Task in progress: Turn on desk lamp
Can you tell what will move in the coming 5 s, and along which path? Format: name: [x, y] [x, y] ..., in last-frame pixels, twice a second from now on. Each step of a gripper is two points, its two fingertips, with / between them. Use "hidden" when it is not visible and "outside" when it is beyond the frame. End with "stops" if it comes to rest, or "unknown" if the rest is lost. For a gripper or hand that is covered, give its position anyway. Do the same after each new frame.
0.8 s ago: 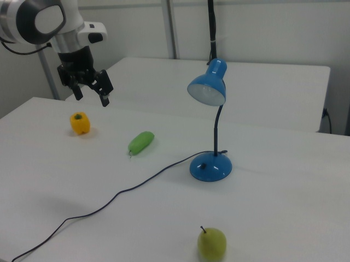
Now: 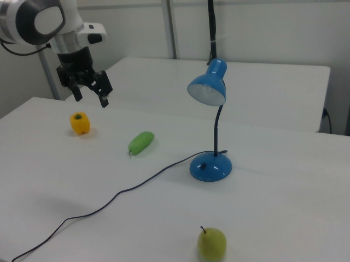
gripper: [105, 105]/[81, 100] [99, 107]/[90, 105] [97, 108]/[92, 107] [94, 108]/[94, 108] [100, 117]/[100, 117] [127, 132]/[127, 132] [145, 143]/[145, 143] [166, 148]/[166, 148] [187, 151]/[187, 151] [200, 159]/[200, 159] [206, 161]/[206, 161]

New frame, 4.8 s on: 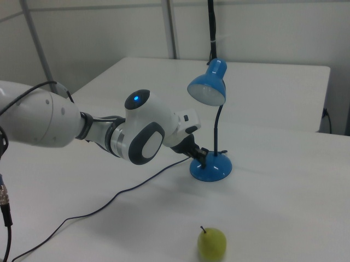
gripper: [204, 162]/[204, 161] [207, 162]/[206, 162] [207, 164]/[207, 164] [207, 163]/[207, 163] [207, 163]/[207, 163] [208, 164]/[207, 164] [199, 161]/[198, 161] [165, 160]/[154, 157] [129, 144]/[105, 137] [98, 121]/[77, 113] [105, 111]/[80, 106]

